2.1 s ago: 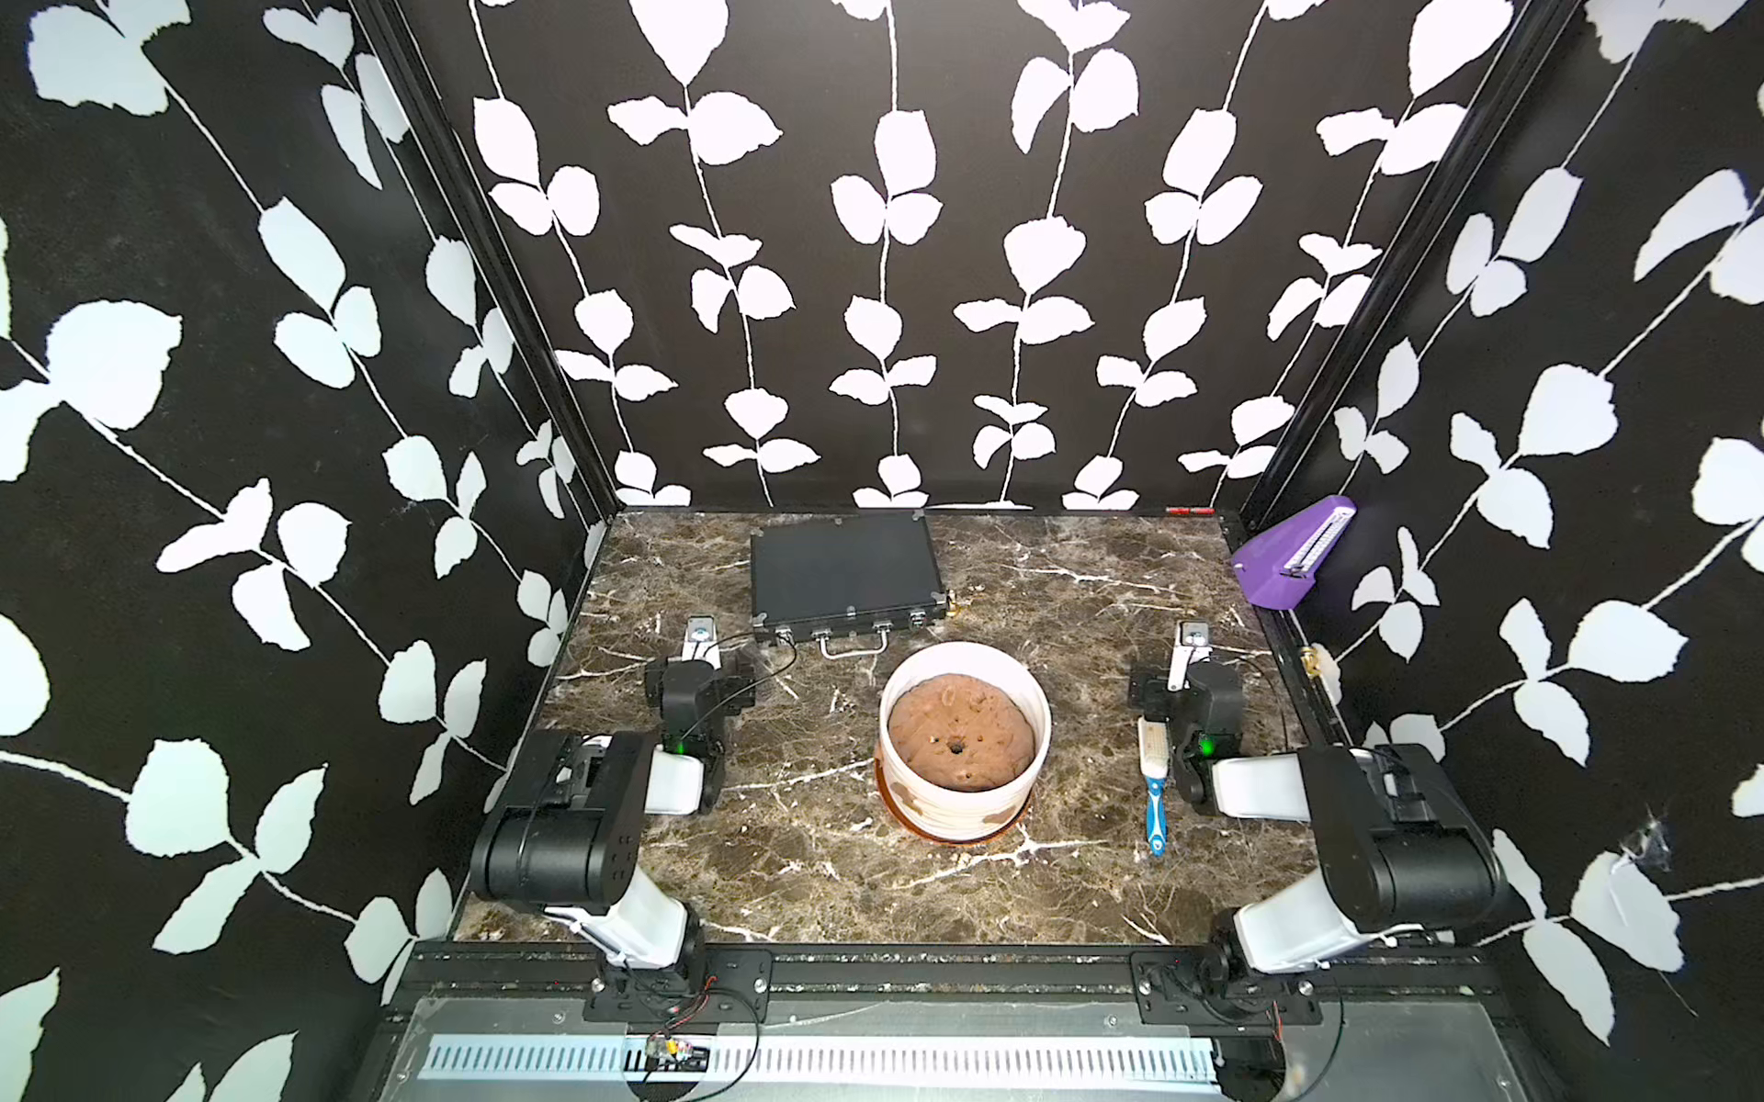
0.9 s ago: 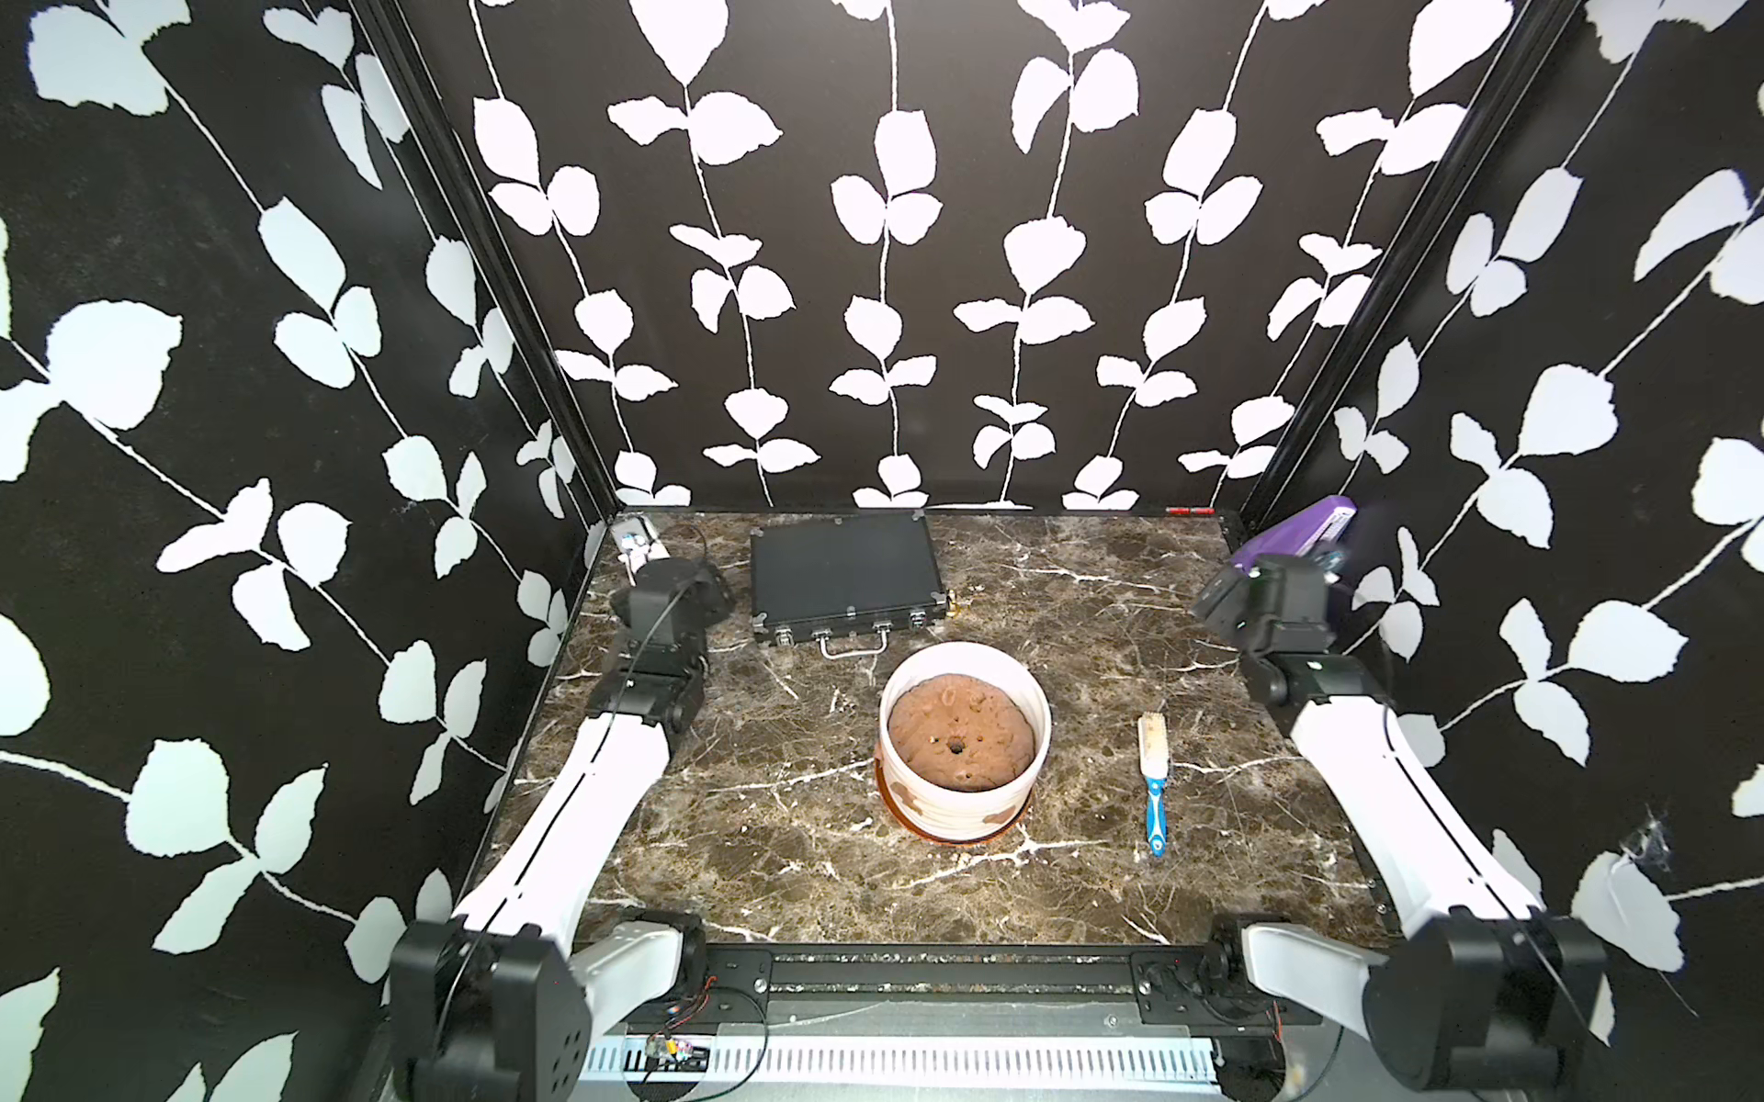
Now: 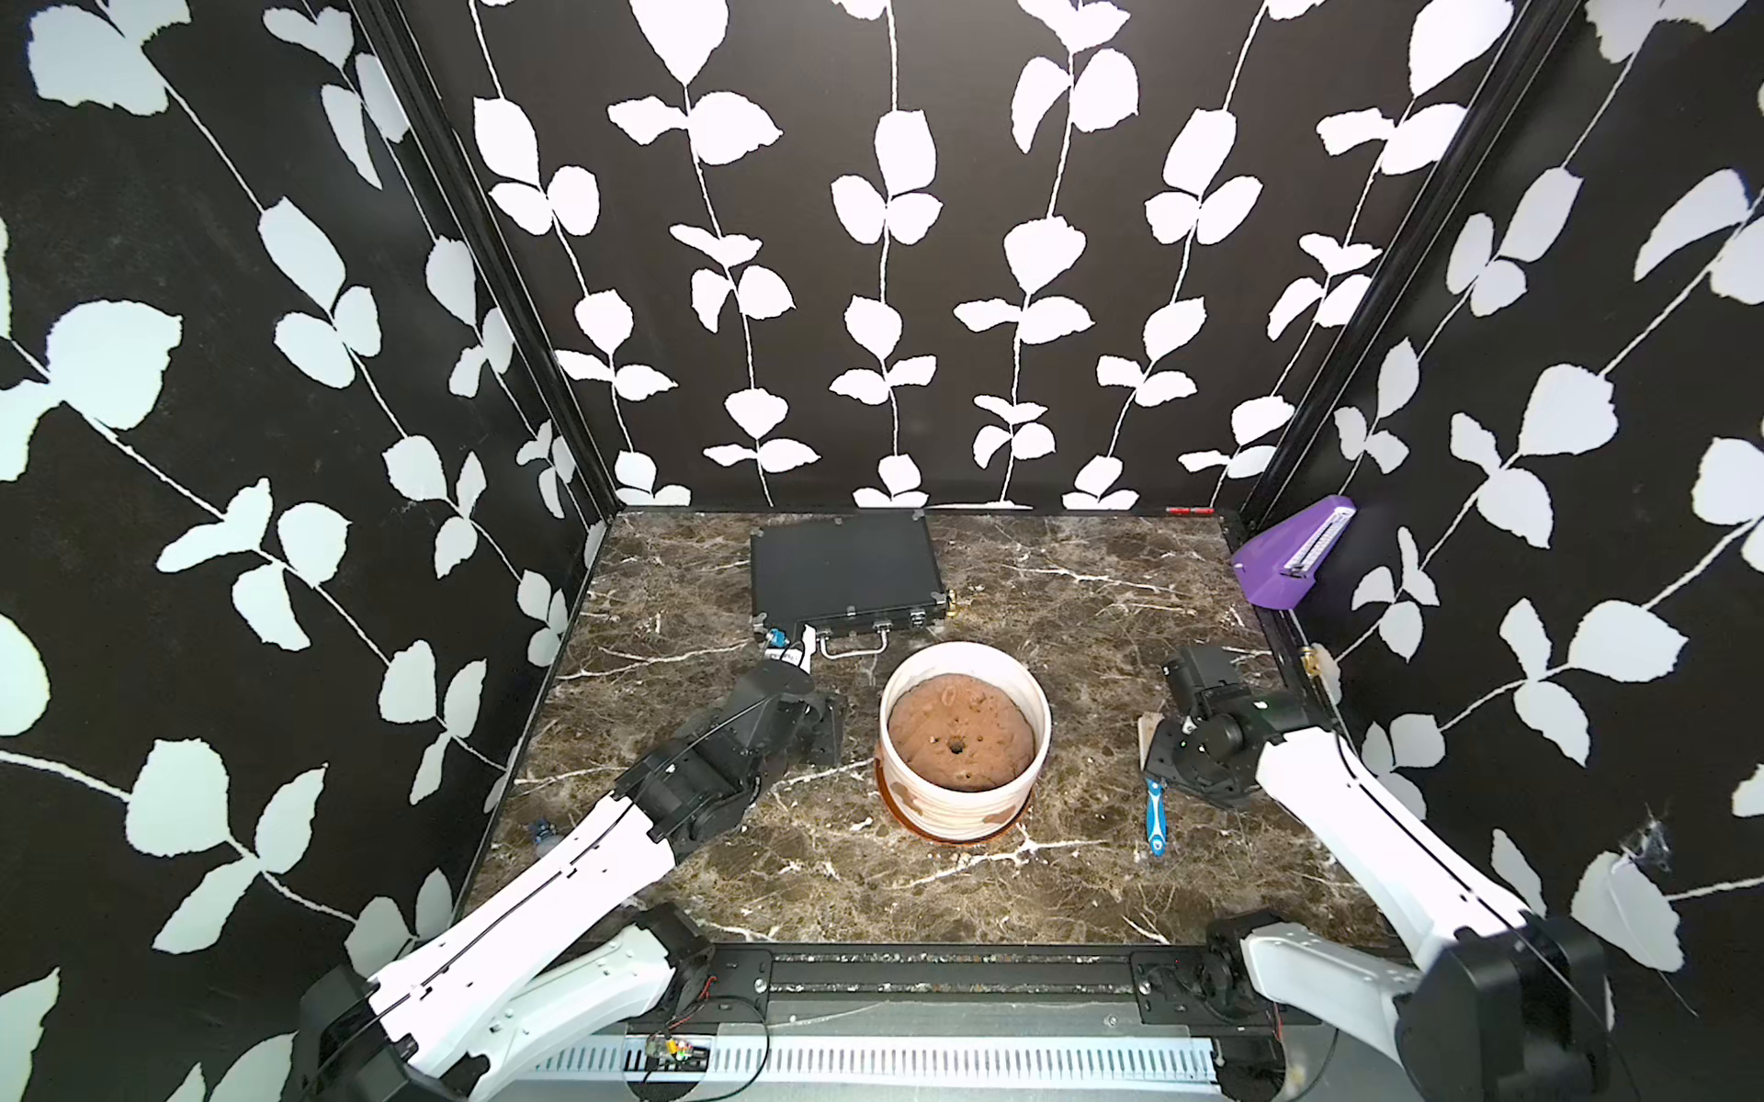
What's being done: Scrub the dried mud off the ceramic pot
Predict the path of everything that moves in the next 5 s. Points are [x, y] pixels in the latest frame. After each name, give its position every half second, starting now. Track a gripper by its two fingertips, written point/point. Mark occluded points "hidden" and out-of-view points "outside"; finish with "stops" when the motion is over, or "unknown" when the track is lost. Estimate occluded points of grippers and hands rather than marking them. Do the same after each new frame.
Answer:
scrub brush with blue handle: [1155, 782] [1155, 782] [1153, 782] [1149, 782] [1147, 782] [1137, 775] [1113, 752] [1088, 733] [1069, 725] hidden hidden
robot's right gripper: [1155, 765]/[1195, 784] [1144, 794]/[1166, 804] [1129, 794]/[1148, 804] [1126, 790]/[1157, 806] [1130, 804]/[1151, 816] [1124, 803]/[1137, 808] [1109, 766]/[1121, 770] [1084, 760]/[1112, 770] [1076, 754]/[1109, 769] [1041, 727]/[1067, 741] [1054, 738]/[1070, 744]

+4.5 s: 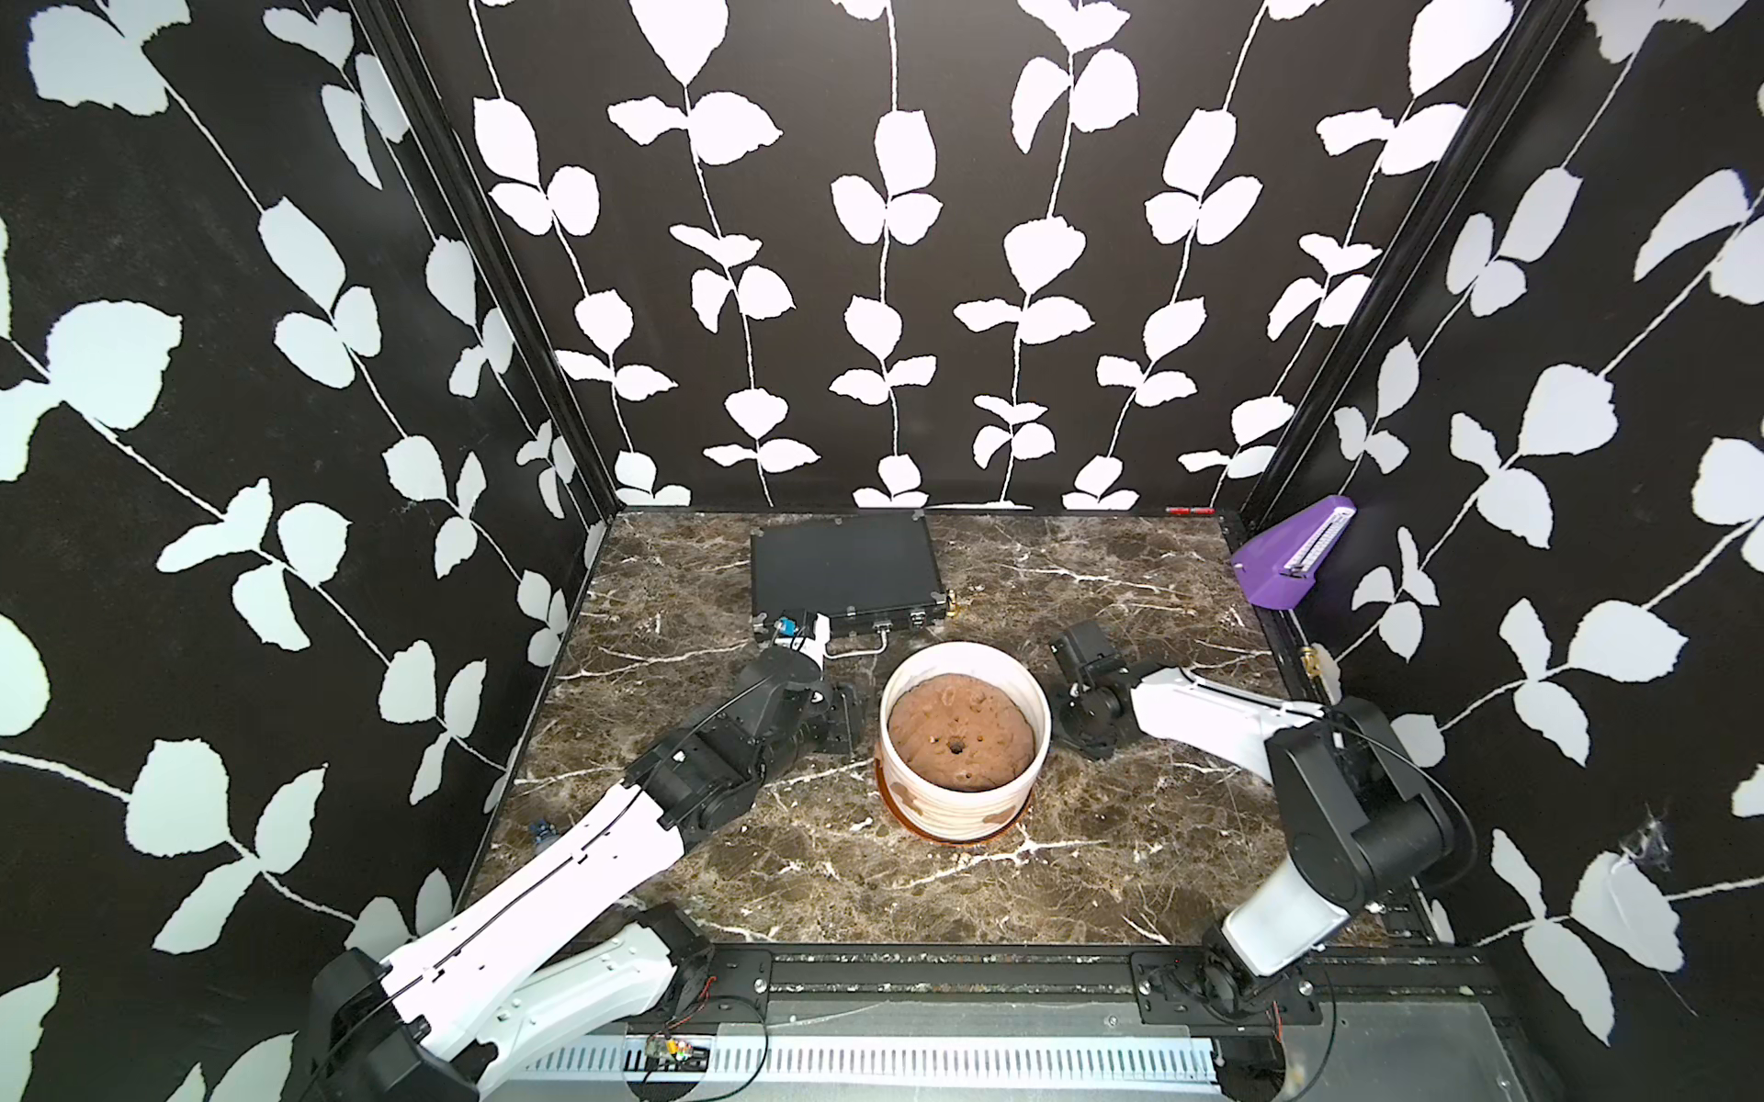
scrub brush with blue handle: hidden hidden hidden [1092, 716] [1084, 728] [1076, 739] [1069, 749] [1076, 748] [1087, 720] [1100, 642] [1092, 653]
robot's left gripper: [836, 692]/[870, 692] [839, 694]/[873, 694] [851, 694]/[884, 696] [860, 693]/[892, 695] [910, 665]/[941, 669] [925, 650]/[953, 650] [902, 658]/[931, 659] [901, 662]/[931, 662] [900, 664]/[930, 665] [898, 672]/[928, 673] [856, 692]/[891, 693]
robot's right gripper: [1041, 727]/[1067, 741] [1054, 738]/[1070, 744] [1075, 763]/[1091, 769] [1085, 760]/[1097, 764] [1092, 681]/[1102, 682] [1065, 669]/[1093, 672] [1060, 759]/[1092, 763] [1060, 776]/[1087, 774] [1085, 760]/[1091, 759] [1091, 677]/[1096, 677] [1074, 682]/[1079, 683]

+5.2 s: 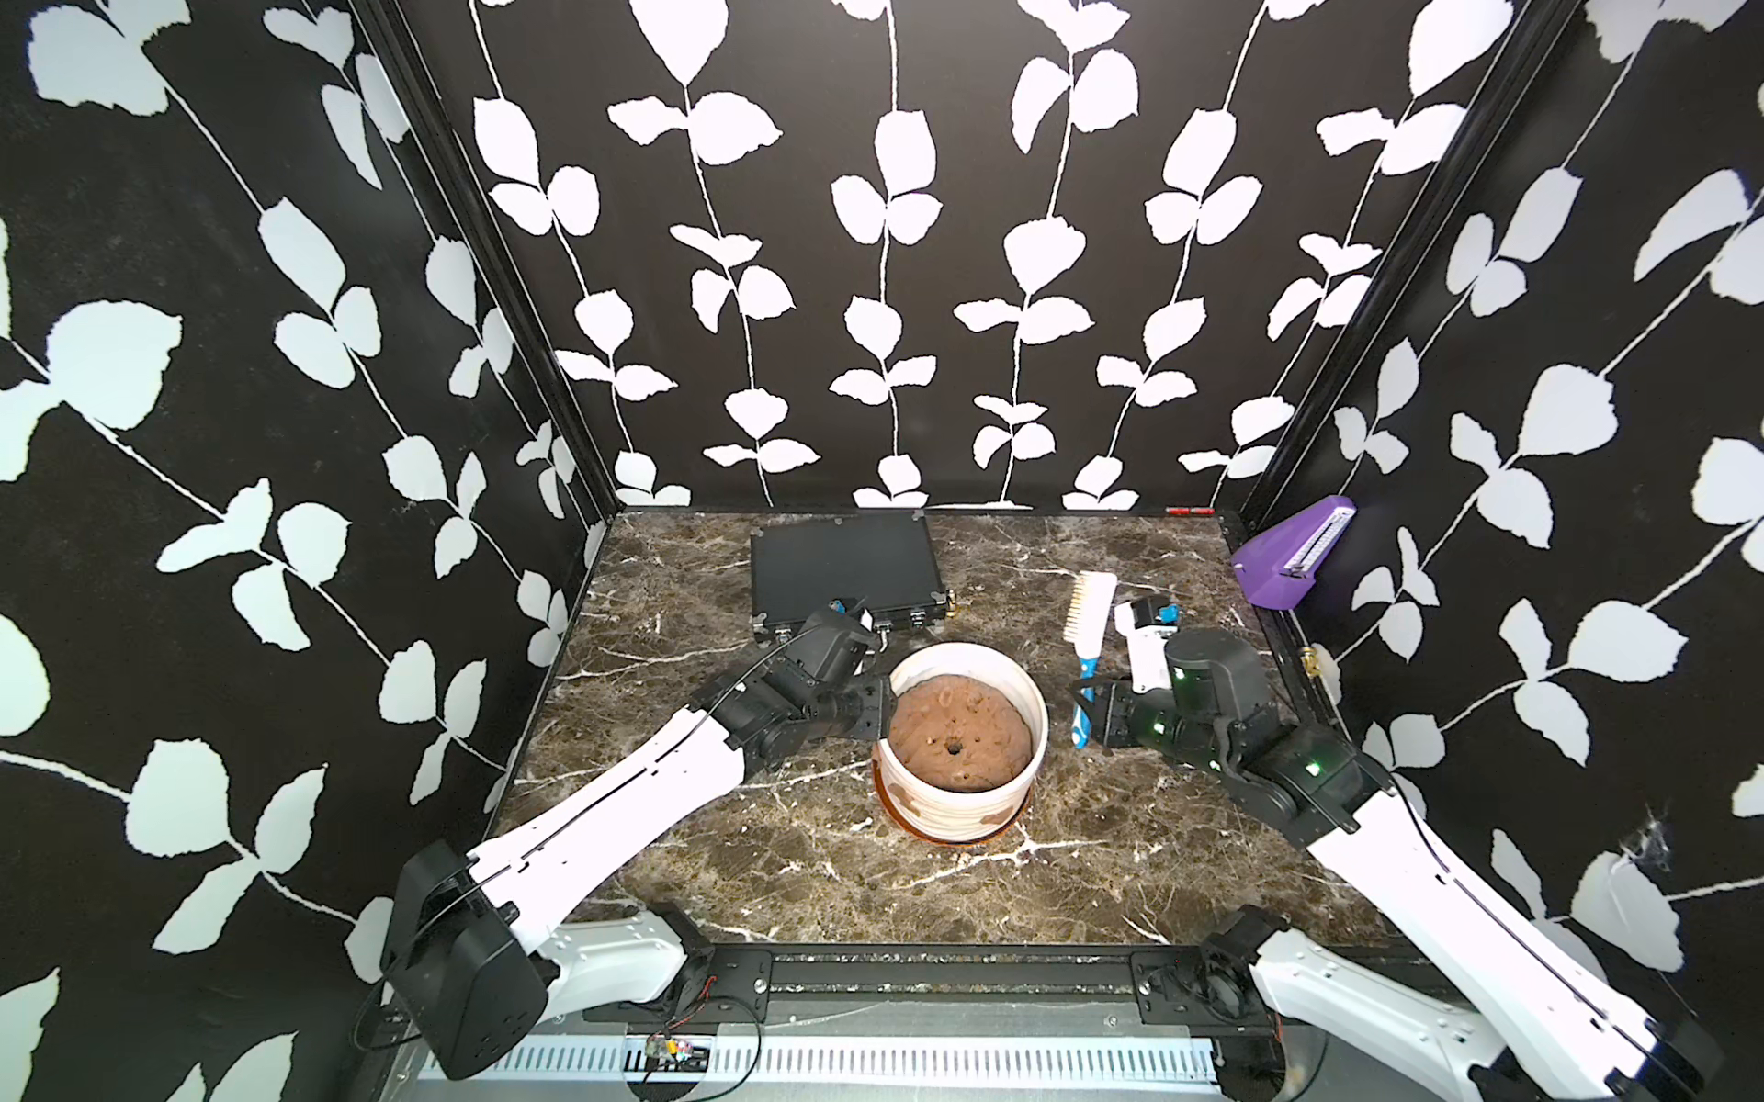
scrub brush with blue handle: [1089, 656] [1001, 641] [983, 639] [967, 644] [947, 644] [922, 625] [914, 613] [922, 610] [1062, 604] [1150, 647] [1146, 680]
robot's left gripper: [859, 701]/[893, 702] [931, 648]/[956, 653] [956, 632]/[971, 638] [939, 634]/[945, 638] [953, 650]/[954, 651] [918, 620]/[919, 620] [916, 612]/[917, 612] [933, 615]/[933, 614] [884, 599]/[928, 592] [821, 688]/[870, 698] [814, 704]/[866, 723]
robot's right gripper: [1072, 689]/[1077, 689] [986, 691]/[988, 691] [959, 681]/[961, 680] [956, 691]/[958, 690] [936, 686]/[937, 686] [937, 701]/[948, 700] [924, 683]/[932, 683] [920, 671]/[922, 671] [1025, 656]/[1031, 656] [1164, 704]/[1173, 705] [1146, 722]/[1154, 723]

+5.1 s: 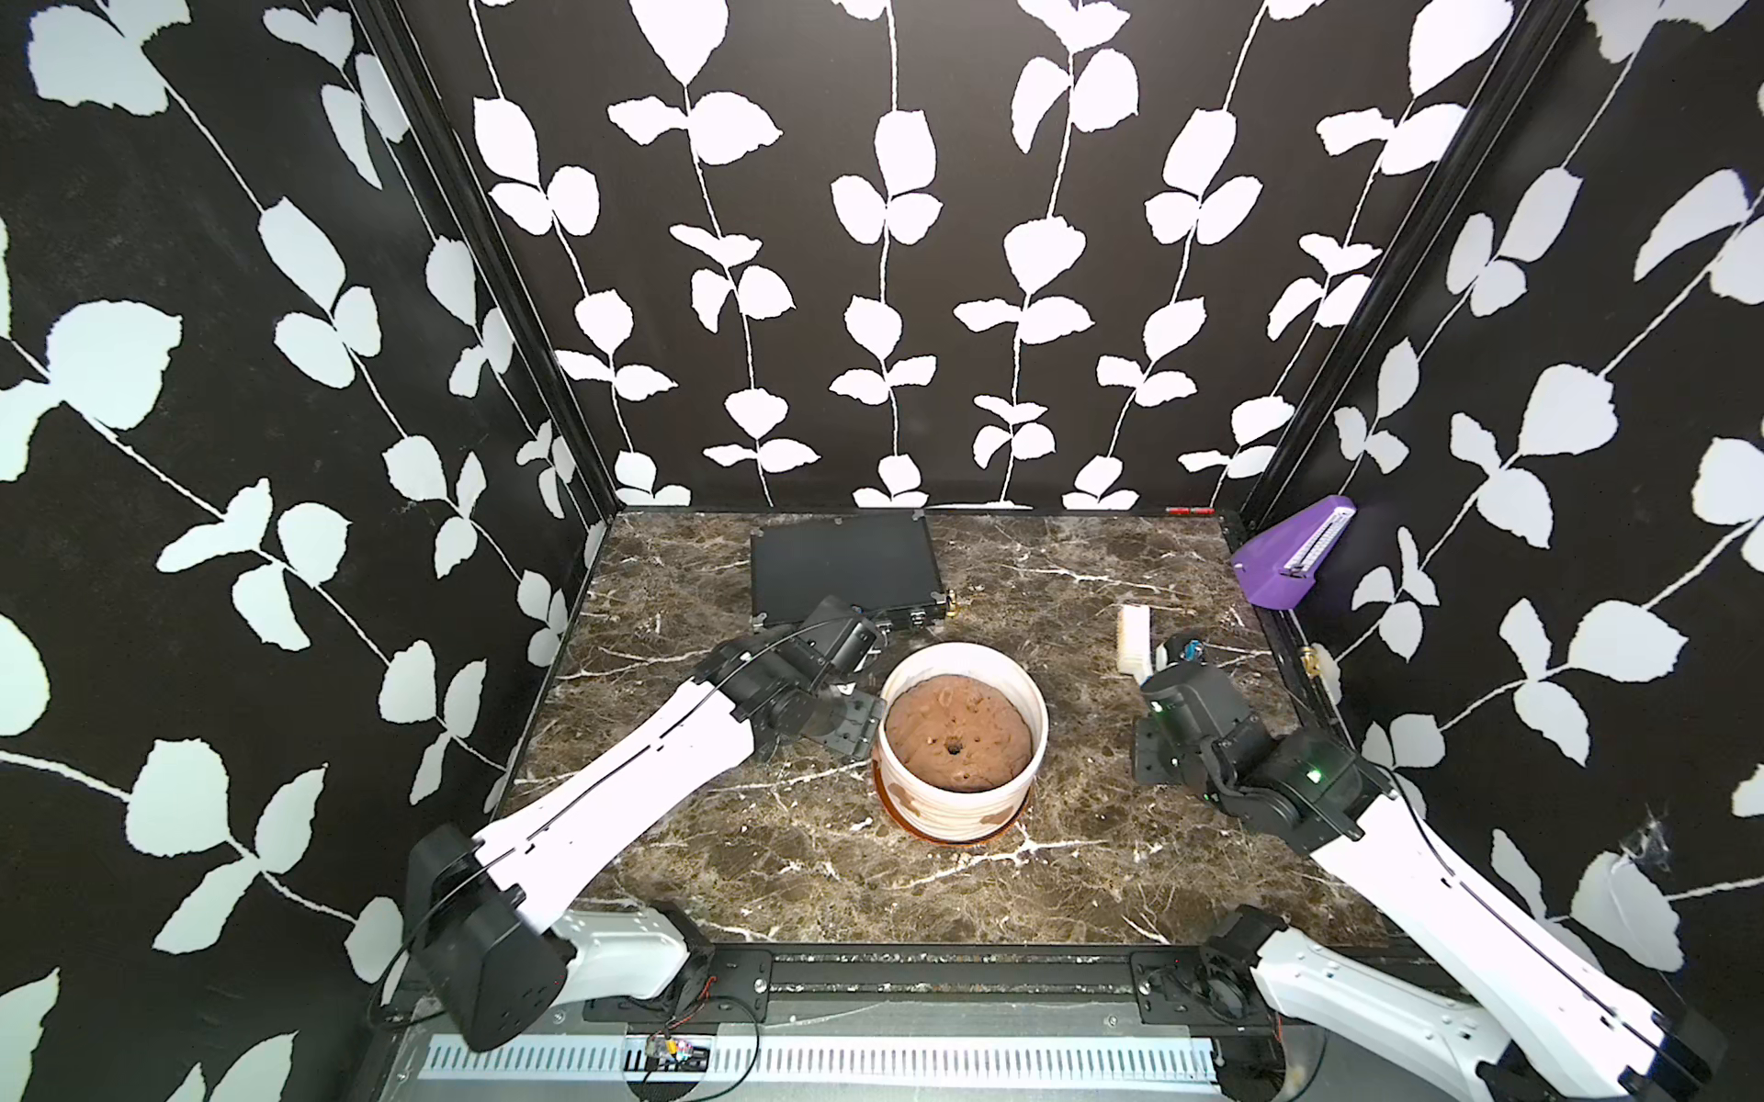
white ceramic pot: [959, 741] [959, 741] [959, 741] [957, 743] [956, 744] [937, 721] stops
orange saucer: [951, 774] [951, 774] [951, 774] [949, 776] [946, 777] [928, 756] stops
scrub brush with blue handle: [1141, 686] [1141, 695] [1141, 699] [1137, 702] [1132, 704] [1122, 714] [1091, 727] [1071, 741] [1076, 750] [1053, 758] [1024, 763]
robot's left gripper: [817, 706]/[870, 726] [856, 681]/[910, 702] [892, 690]/[907, 696] [889, 685]/[893, 687] [884, 685]/[888, 687] [864, 671]/[868, 672] [853, 665]/[862, 668] [839, 653]/[862, 659] [852, 664]/[861, 667] stops
robot's right gripper: [1144, 730]/[1152, 731] [1142, 744]/[1150, 745] [1141, 747]/[1150, 748] [1140, 748]/[1148, 749] [1136, 749]/[1144, 750] [1126, 762]/[1134, 762] [1099, 767]/[1107, 767] [1084, 784]/[1092, 784] [1097, 788]/[1105, 788] [1072, 814]/[1080, 814] [1033, 814]/[1041, 813]

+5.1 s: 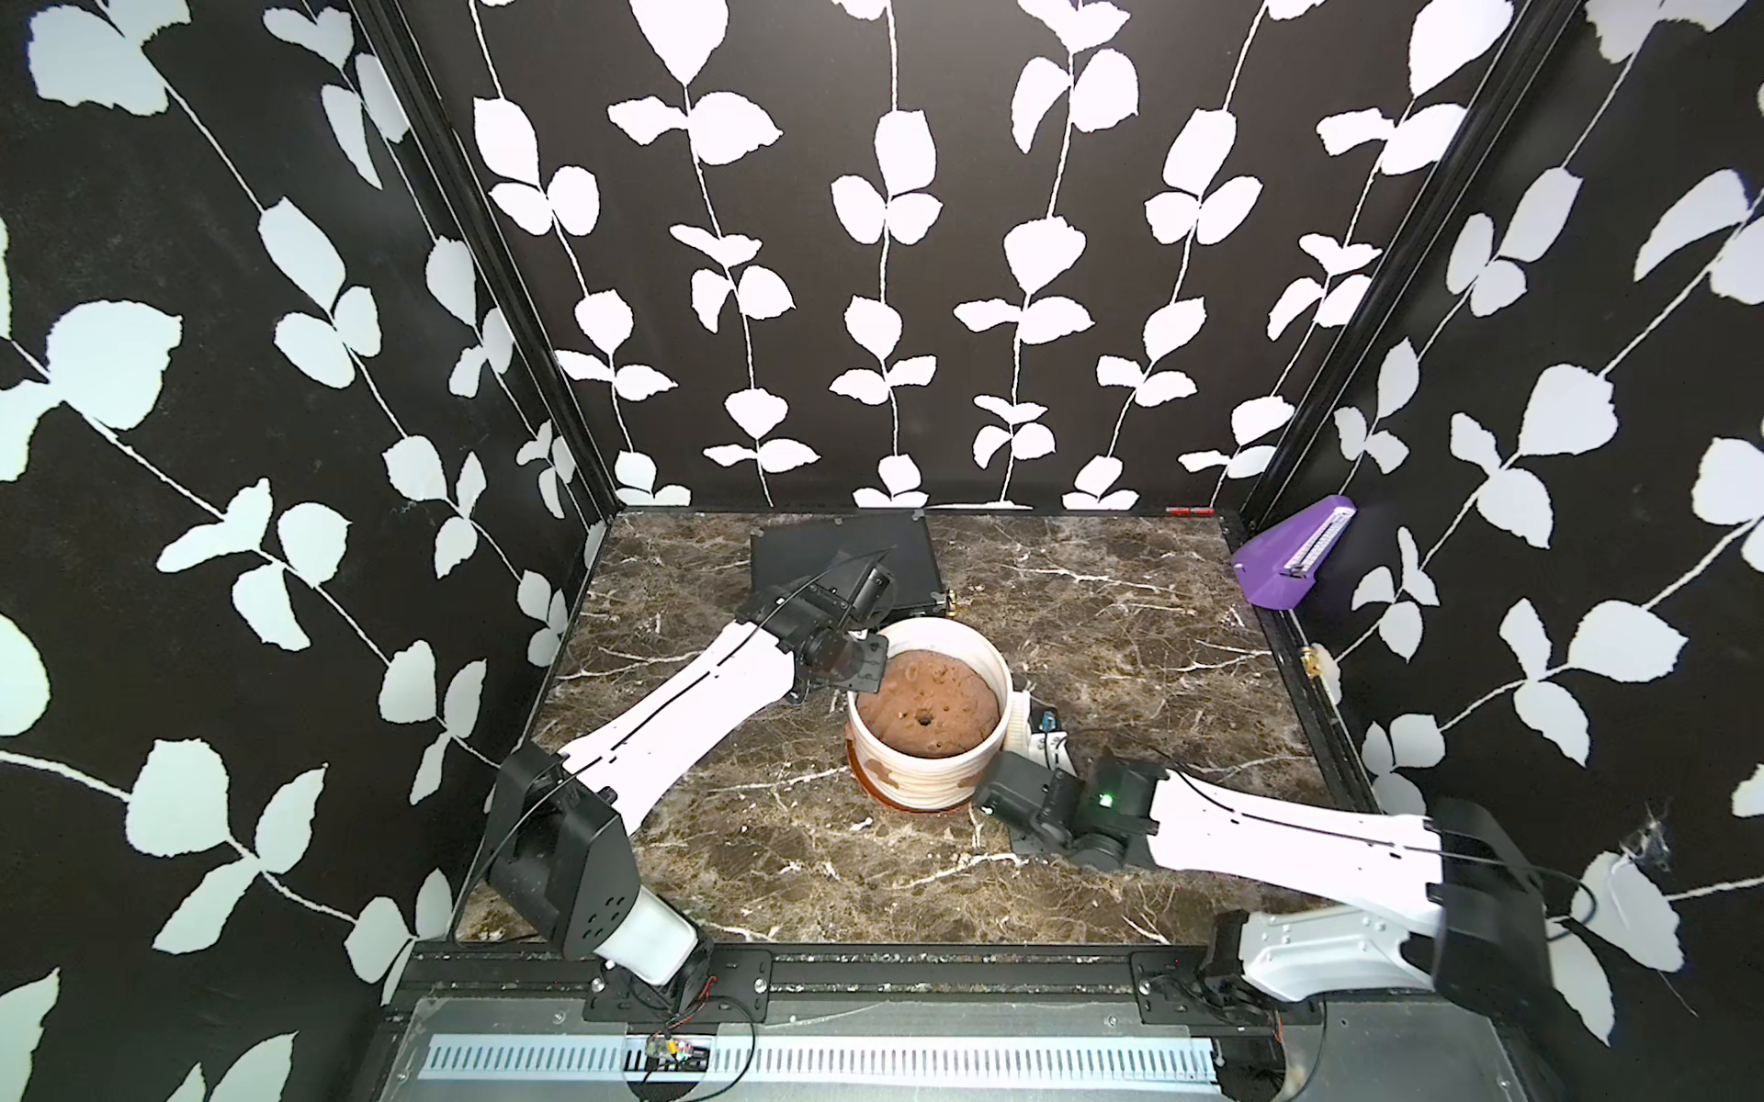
scrub brush with blue handle: [1023, 763] [1098, 727] [1063, 750] [1057, 756] [1058, 758] [1055, 754] [1036, 749] [1035, 745] [1021, 755] stops
robot's left gripper: [857, 668]/[861, 669] [858, 668]/[862, 669] [856, 657]/[883, 661] [878, 652]/[879, 652] [859, 660]/[863, 660] [820, 681]/[842, 680] [820, 655]/[856, 655] [823, 652]/[855, 653] [834, 660]/[842, 660] stops
robot's right gripper: [1031, 813]/[1039, 813] [1129, 774]/[1137, 775] [1069, 798]/[1077, 797] [1076, 799]/[1084, 800] [1067, 803]/[1075, 803] [1065, 802]/[1073, 802] [1049, 796]/[1057, 795] [1050, 791]/[1058, 789] [1034, 801]/[1042, 801] [1021, 808]/[1029, 808] [1011, 814]/[1018, 814]

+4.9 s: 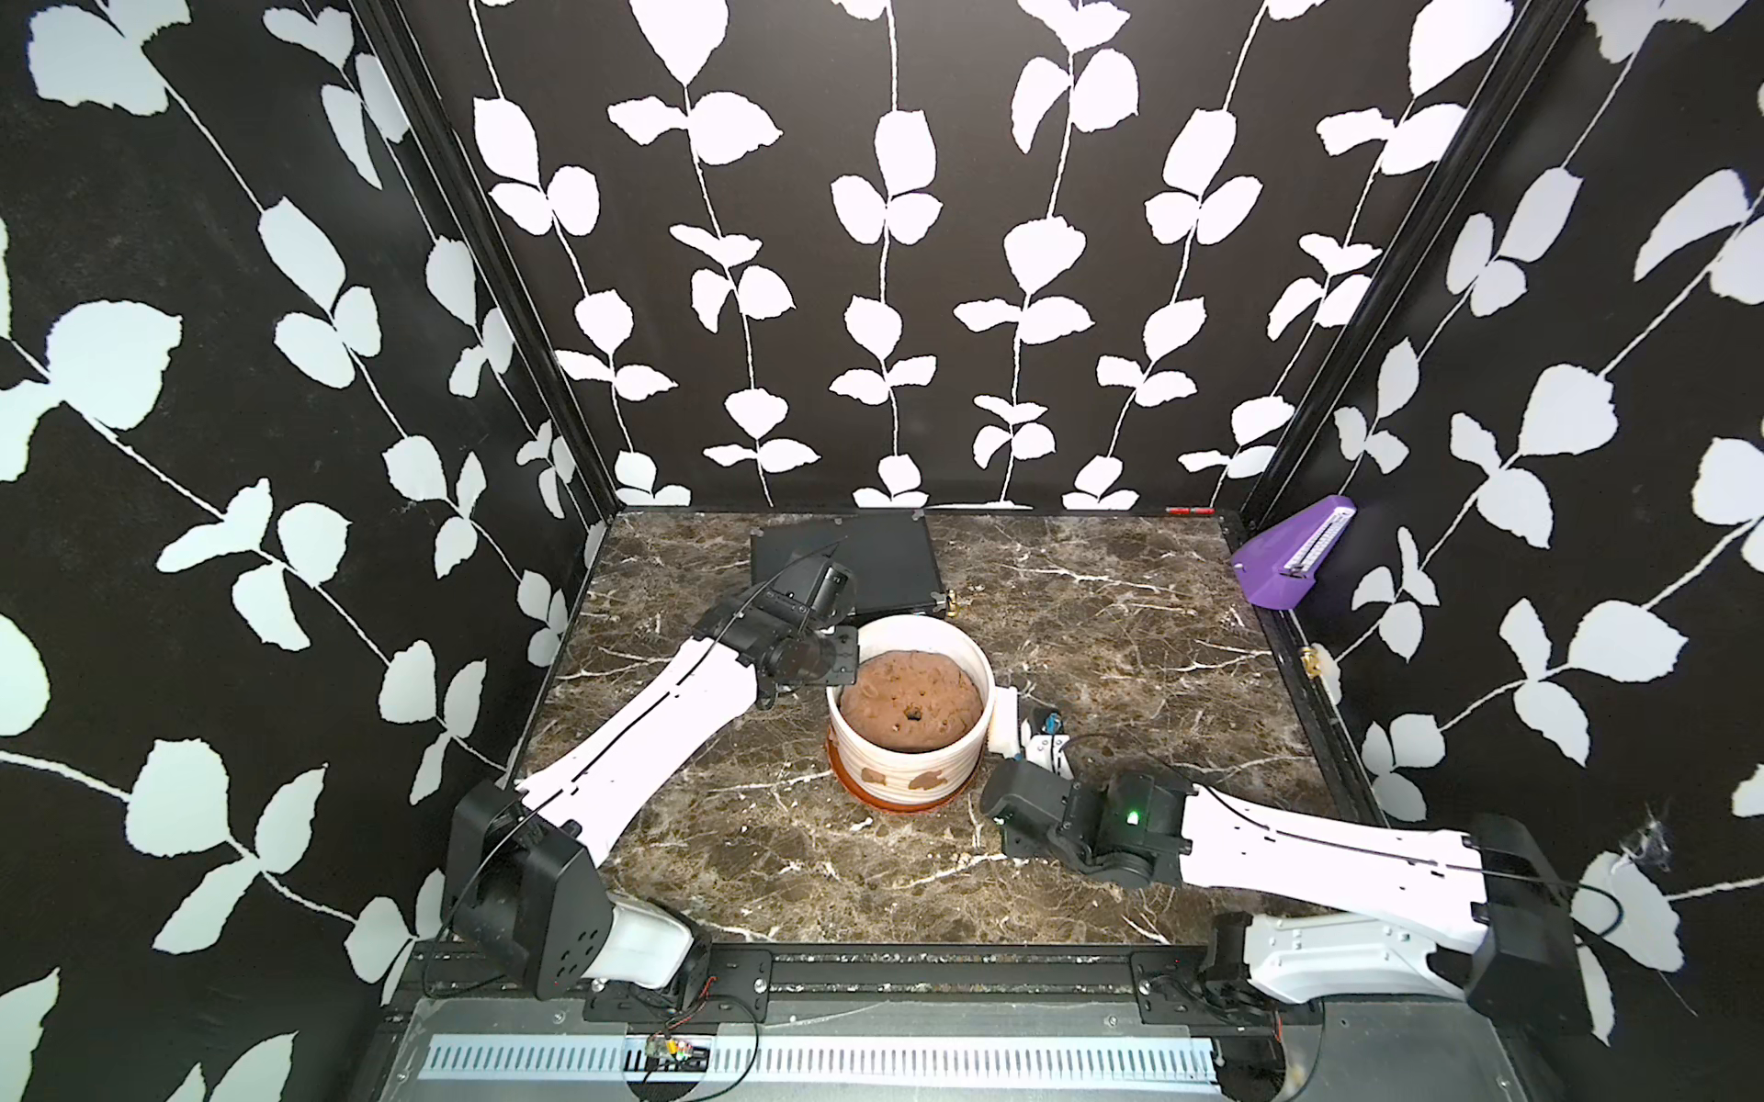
white ceramic pot: [910, 708] [912, 705] [912, 705] [912, 705] [912, 705] [912, 705] [914, 705] [895, 719] [881, 731] [879, 733] [906, 706]
orange saucer: [901, 747] [907, 744] [907, 744] [907, 744] [907, 744] [907, 744] [907, 744] [889, 758] [876, 769] [874, 771] [900, 747]
scrub brush with blue handle: [1009, 763] [1009, 755] [1056, 736] [1020, 769] [1010, 742] [1040, 746] [1060, 753] [1055, 755] [1045, 755] stops
robot's left gripper: [838, 664]/[842, 664] [840, 667]/[844, 666] [840, 667]/[843, 666] [840, 667]/[843, 666] [840, 667]/[843, 666] [834, 671]/[853, 670] [844, 662]/[864, 662] [822, 687]/[830, 687] [794, 707]/[826, 703] [814, 664]/[841, 663] [834, 669]/[837, 669]
robot's right gripper: [1013, 812]/[1021, 812] [1013, 800]/[1020, 801] [1064, 777]/[1072, 778] [1017, 817]/[1024, 817] [1025, 775]/[1032, 775] [1075, 773]/[1083, 773] [1075, 796]/[1083, 796] [1064, 801]/[1072, 801] [1055, 803]/[1063, 803] stops

